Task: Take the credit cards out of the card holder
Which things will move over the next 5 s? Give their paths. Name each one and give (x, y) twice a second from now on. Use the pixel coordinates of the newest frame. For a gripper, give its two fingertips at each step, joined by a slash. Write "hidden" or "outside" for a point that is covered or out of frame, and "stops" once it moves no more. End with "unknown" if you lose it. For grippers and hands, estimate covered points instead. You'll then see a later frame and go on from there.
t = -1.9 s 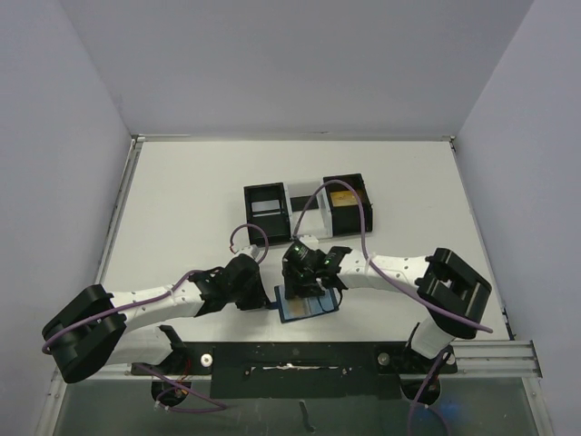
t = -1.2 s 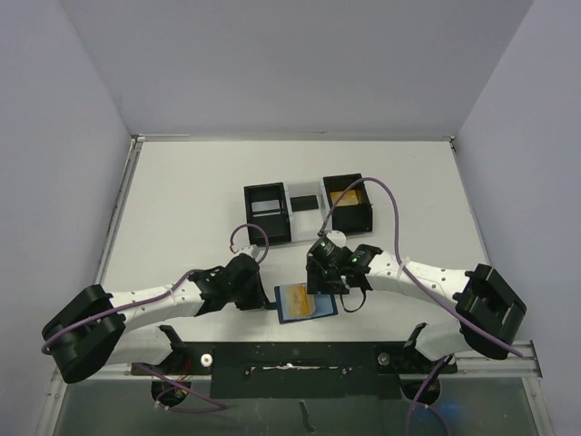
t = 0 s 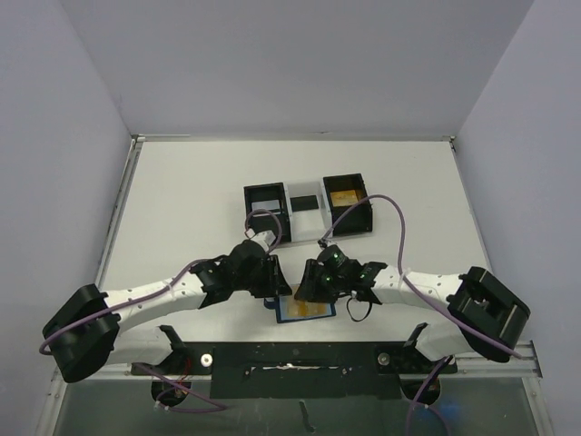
gold credit card: (297, 302) (297, 301) (297, 301) (299, 300) (307, 299) (308, 299) (308, 299) (308, 299) (315, 293) (339, 270) (372, 231)
left gripper: (278, 297)/(291, 292) (283, 308)/(289, 303) (283, 308)/(289, 303) (283, 308)/(289, 303) (283, 308)/(289, 303) (294, 298)/(303, 294) (294, 302)/(302, 298) (292, 306)/(299, 302) (292, 305)/(298, 301) (287, 296)/(294, 292) (269, 264)/(273, 251)
right gripper: (295, 296)/(301, 301) (296, 295)/(302, 300) (301, 296)/(307, 301) (300, 299)/(305, 302) (308, 295)/(312, 299) (309, 296)/(313, 300) (308, 296)/(312, 300) (306, 296)/(310, 300) (312, 291)/(315, 295) (337, 268)/(340, 272) (370, 231)/(373, 236)

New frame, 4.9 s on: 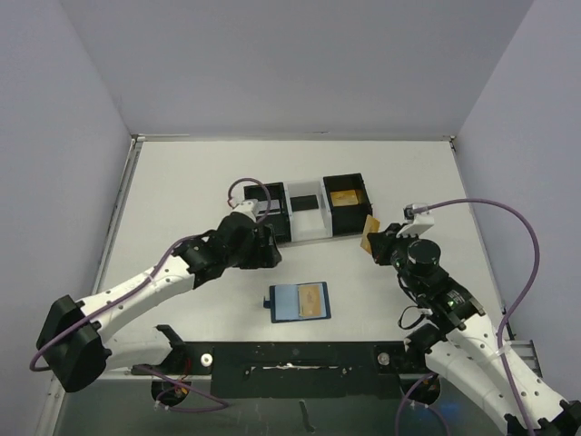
gold credit card: (369, 234) (390, 209) (353, 201) (340, 198) hidden hidden hidden (343, 201) stops
left gripper: (274, 266)/(281, 257) (237, 249)/(227, 214) (233, 255)/(225, 218) (230, 256)/(224, 219) (228, 254)/(221, 216) (229, 253)/(221, 216) (231, 253)/(223, 216) (232, 252)/(224, 216) (235, 251)/(226, 216) (253, 263)/(251, 237) (273, 277)/(282, 263)
right gripper: (368, 235)/(370, 240) (386, 209)/(389, 214) (352, 199)/(355, 204) (340, 197)/(343, 202) (339, 199)/(342, 204) (338, 201)/(340, 206) (336, 202)/(340, 208) (334, 194)/(342, 204) (342, 199)/(351, 216) (336, 229)/(345, 243) (326, 264)/(335, 274)

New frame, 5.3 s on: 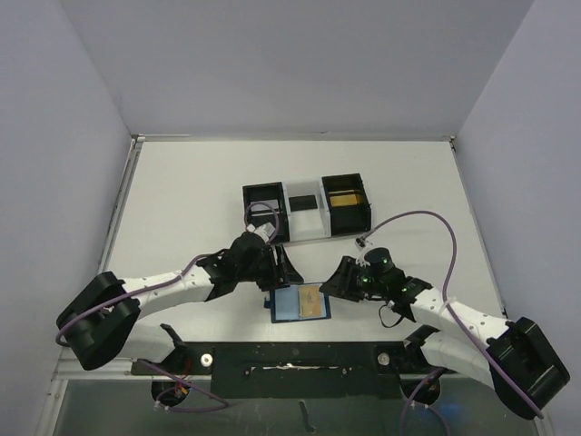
left gripper: (287, 287)/(302, 280) (294, 293)/(306, 288) (298, 297)/(308, 294) (298, 298)/(307, 294) (297, 299)/(305, 295) (297, 300)/(305, 296) (298, 300)/(306, 297) (296, 302)/(304, 298) (294, 302)/(302, 298) (291, 303)/(298, 300) (290, 305)/(296, 302)
right gripper: (320, 288)/(329, 294) (316, 295)/(324, 301) (316, 295)/(323, 301) (316, 295)/(322, 300) (315, 289)/(322, 294) (314, 290)/(321, 296) (312, 293)/(319, 299) (311, 294)/(318, 300) stops

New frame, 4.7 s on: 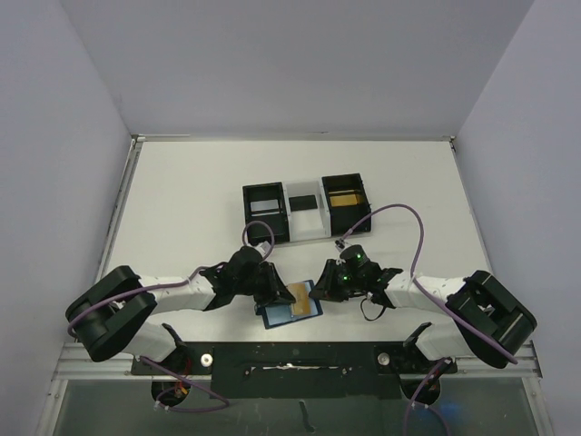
gold credit card: (300, 299) (301, 299) (302, 301) (301, 300) (301, 300) (296, 302) (293, 302) (293, 302) (289, 300) (283, 289) (286, 276)
left gripper: (290, 303)/(296, 301) (290, 305)/(295, 303) (288, 308)/(296, 304) (289, 308)/(296, 304) (290, 307)/(296, 304) (286, 309)/(291, 306) (283, 310)/(288, 307) (286, 309)/(291, 305) (285, 305)/(290, 302) (278, 295)/(282, 292) (281, 282)/(285, 279)
right gripper: (309, 293)/(316, 299) (307, 291)/(314, 295) (305, 296)/(312, 300) (305, 297)/(311, 301) (304, 297)/(311, 301) (304, 296)/(310, 299) (299, 289)/(305, 293) (296, 293)/(303, 297) (298, 294)/(304, 298) (308, 277)/(321, 287) (314, 268)/(332, 285)

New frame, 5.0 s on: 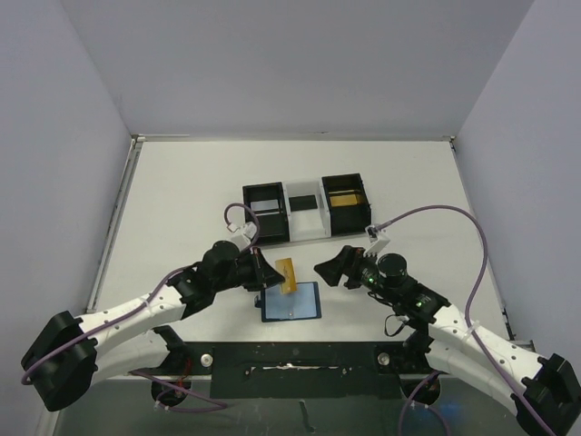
gold credit card: (286, 275) (288, 262) (289, 262) (300, 263) (314, 251) (328, 239) (340, 202) (338, 203) hidden hidden hidden
left gripper: (281, 282)/(285, 278) (284, 270)/(286, 267) (285, 270)/(286, 267) (287, 273)/(289, 269) (281, 267)/(284, 261) (275, 261)/(280, 254) (253, 268)/(258, 255) (253, 272)/(260, 262) (254, 272)/(261, 263) stops
right gripper: (314, 267)/(332, 285) (318, 261)/(341, 278) (310, 264)/(330, 276) (306, 264)/(317, 270) (318, 252)/(325, 257) (330, 241)/(333, 244) (342, 203)/(346, 207) (339, 202)/(342, 206) stops

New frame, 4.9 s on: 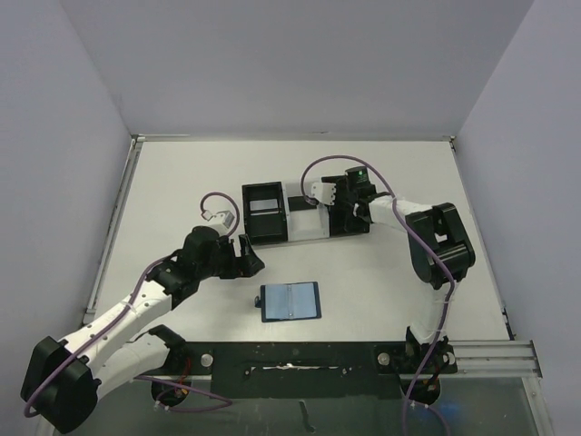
blue card holder: (290, 302) (290, 302) (290, 302) (290, 302) (290, 302) (289, 302) (284, 304) (283, 304) (281, 305) stops
left gripper: (256, 273)/(264, 264) (258, 275)/(266, 266) (261, 276)/(269, 269) (265, 282)/(277, 276) (267, 298)/(286, 295) (268, 302)/(286, 298) (266, 306)/(281, 302) (265, 307)/(278, 304) (263, 308)/(275, 305) stops
right gripper: (336, 203)/(340, 209) (334, 200)/(340, 208) (336, 191)/(345, 204) (337, 196)/(349, 212) (309, 275)/(326, 281) (305, 288)/(316, 293) (304, 291)/(312, 295) (302, 292)/(309, 296) (299, 293)/(306, 297) (292, 292)/(298, 296) (281, 294)/(286, 297)

